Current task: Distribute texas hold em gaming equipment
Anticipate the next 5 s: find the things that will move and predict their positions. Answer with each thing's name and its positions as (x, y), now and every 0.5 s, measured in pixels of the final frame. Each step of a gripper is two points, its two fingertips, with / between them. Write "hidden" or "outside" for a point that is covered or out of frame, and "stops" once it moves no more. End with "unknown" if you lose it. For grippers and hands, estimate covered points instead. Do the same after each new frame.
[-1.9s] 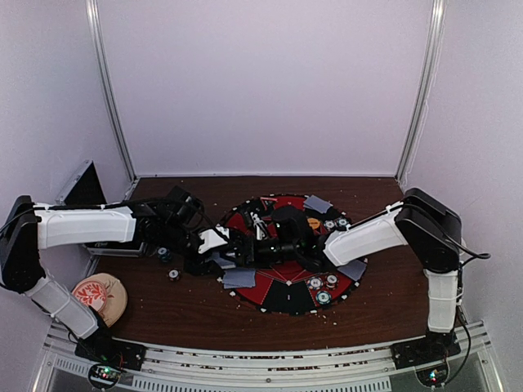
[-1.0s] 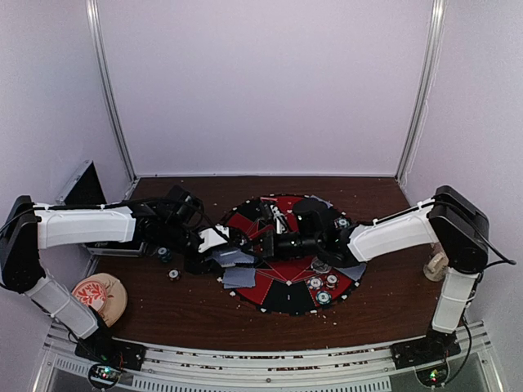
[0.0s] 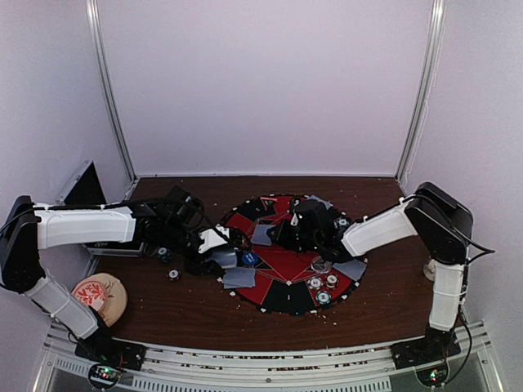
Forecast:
deck of blue-backed cards: (221, 258) (218, 258) (208, 255) (197, 254) stops
playing card with many black pips: (264, 235) (267, 220) hidden hidden hidden hidden hidden hidden hidden hidden hidden
five of spades playing card: (222, 258) (219, 257) (209, 254) (198, 253) stops
left gripper: (223, 252)/(222, 270) (220, 251)/(219, 270) (211, 249)/(209, 266) (200, 247)/(198, 264) stops
right gripper: (267, 232)/(268, 235) (272, 217)/(270, 220) (265, 219)/(264, 220) (253, 230)/(251, 232) (250, 237)/(248, 239) (250, 238)/(248, 239) (251, 237)/(249, 239) stops

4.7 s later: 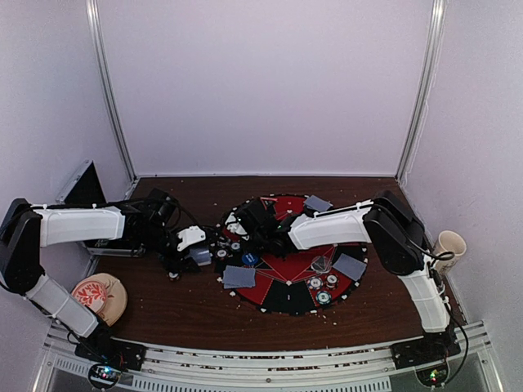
deck of blue-backed cards: (196, 256) (196, 256) (196, 256) (196, 256) (197, 255) (198, 254) (199, 253) (201, 251) (203, 250) (206, 252) (207, 253)
five of spades playing card: (197, 255) (197, 255) (197, 255) (197, 255) (198, 254) (198, 253) (200, 252) (202, 250) (205, 249) (211, 251) (212, 252)
left gripper: (199, 249)/(197, 267) (199, 249)/(197, 267) (199, 249)/(197, 267) (199, 249)/(197, 267) (199, 248)/(198, 266) (200, 248)/(198, 266) (201, 246)/(200, 264) (203, 245)/(202, 263) (205, 244)/(204, 262) (208, 246)/(206, 264) (209, 247)/(207, 265)
right gripper: (255, 235)/(253, 237) (254, 236)/(251, 236) (253, 237)/(249, 235) (254, 238)/(248, 234) (255, 238)/(248, 233) (256, 238)/(248, 232) (246, 236)/(241, 236) (232, 235)/(232, 241) (219, 235)/(222, 247) (210, 243)/(213, 254) (209, 248)/(211, 254)

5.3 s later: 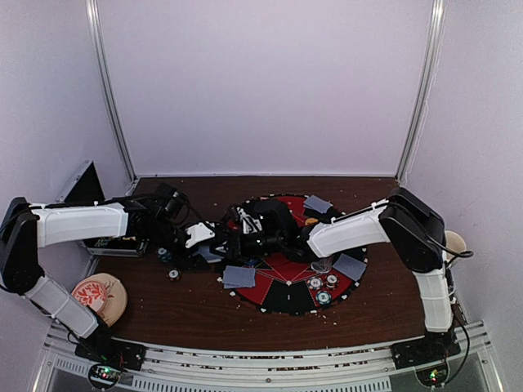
five of spades playing card: (212, 252) (217, 250) (223, 247) (273, 205) hidden hidden hidden hidden hidden hidden (274, 237)
right gripper: (210, 249)/(212, 252) (221, 245)/(221, 248) (231, 240)/(231, 244) (278, 201)/(279, 205) (277, 228)/(275, 229) (271, 240)/(270, 241) (269, 247)/(267, 248) (272, 249)/(269, 249) (273, 249)/(269, 247) (276, 247)/(269, 242) (277, 242)/(263, 229)

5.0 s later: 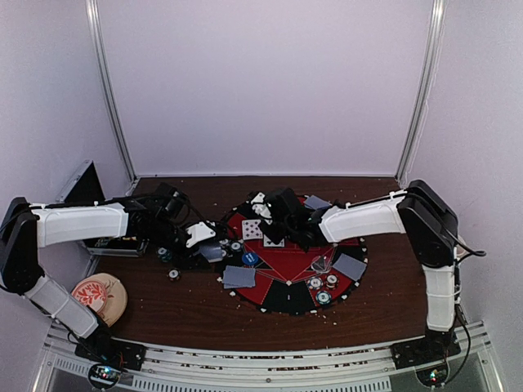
right gripper: (277, 242)/(262, 228) (248, 226)/(242, 217) (246, 223)/(241, 217) (250, 224)/(242, 219) (253, 226)/(244, 220) (254, 229)/(244, 224) (250, 236)/(242, 230) (248, 240)/(240, 233) stops

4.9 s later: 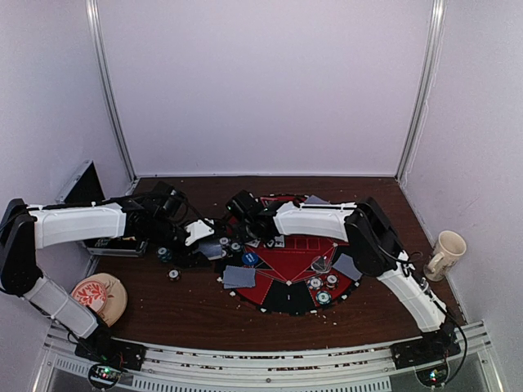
right gripper: (247, 241)/(239, 235) (250, 243)/(242, 237) (252, 244)/(243, 238) (258, 232)/(250, 224) (261, 224)/(254, 215) (259, 229)/(251, 221) (259, 232)/(250, 226) (254, 233)/(246, 226) (242, 222)/(239, 218) (224, 223)/(228, 234) (210, 233)/(214, 247)

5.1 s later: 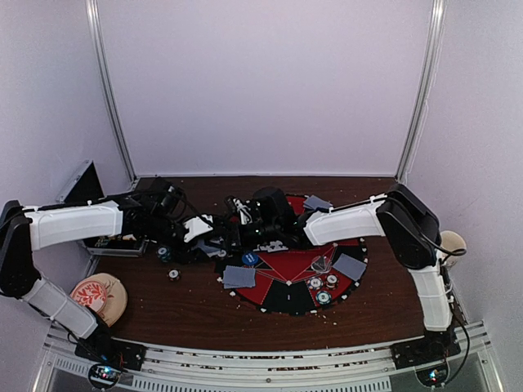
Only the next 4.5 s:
five of spades playing card: (276, 240) (276, 240) (276, 240) (276, 240) (276, 240) (276, 240) (275, 240) (267, 240) (261, 239) (261, 239)
blue-backed playing card: (210, 245) (212, 246) (216, 245) (226, 241) (250, 221) (287, 226) (292, 238) (283, 239) (278, 235) (258, 226)
right gripper: (208, 234)/(212, 248) (206, 241)/(210, 247) (216, 241)/(218, 244) (225, 236)/(227, 239) (252, 217)/(253, 220) (288, 221)/(287, 224) (294, 234)/(293, 236) (286, 235)/(285, 237) (280, 231)/(279, 234) (261, 224)/(259, 226)

